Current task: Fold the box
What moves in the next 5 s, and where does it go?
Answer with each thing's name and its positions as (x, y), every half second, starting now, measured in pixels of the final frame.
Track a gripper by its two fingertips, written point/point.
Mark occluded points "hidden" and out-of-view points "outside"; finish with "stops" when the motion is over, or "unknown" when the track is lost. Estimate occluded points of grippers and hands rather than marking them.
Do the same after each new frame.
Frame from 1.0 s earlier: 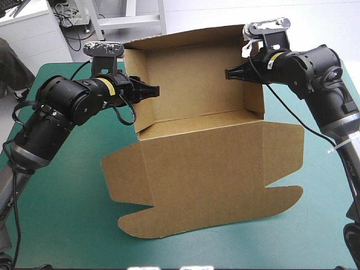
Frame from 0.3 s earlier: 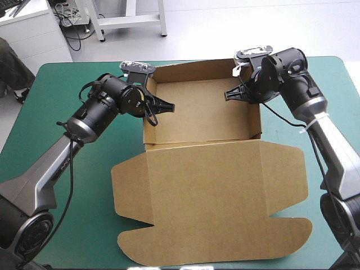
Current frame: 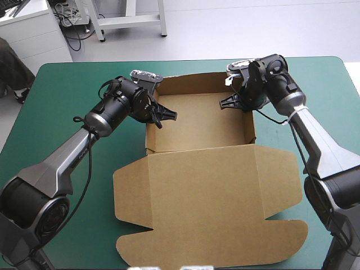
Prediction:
brown cardboard box: (206, 176) (205, 182) (201, 184) (201, 184) (201, 183) (201, 182) (201, 182) (202, 182) (223, 181) (273, 161) (305, 150)
left gripper: (152, 115)/(156, 116) (151, 120)/(156, 121) (144, 123)/(164, 128) (126, 114)/(146, 119) (108, 104)/(128, 110) (79, 137)/(101, 145) (59, 200)/(75, 205) (60, 206)/(69, 209) (59, 205)/(67, 207) stops
right gripper: (243, 106)/(247, 105) (238, 113)/(244, 112) (225, 122)/(243, 118) (228, 115)/(247, 111) (232, 108)/(252, 104) (230, 108)/(250, 105) (226, 119)/(246, 114) (230, 122)/(241, 119) (246, 114)/(251, 112) (315, 106)/(319, 105) (358, 101)/(359, 103)

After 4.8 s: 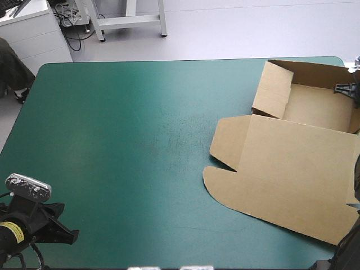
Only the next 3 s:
brown cardboard box: (301, 148) (310, 151) (315, 149) stops
left gripper: (57, 204)/(65, 206) (57, 204)/(65, 206) (61, 211)/(68, 213) (67, 205)/(75, 207) (66, 200)/(74, 203) (68, 207)/(76, 210) (70, 214)/(78, 217)
right gripper: (356, 101)/(359, 102) (359, 101)/(359, 103) outside (293, 101)/(312, 99) (267, 144)/(281, 140) (272, 174)/(284, 171) (277, 204)/(287, 201)

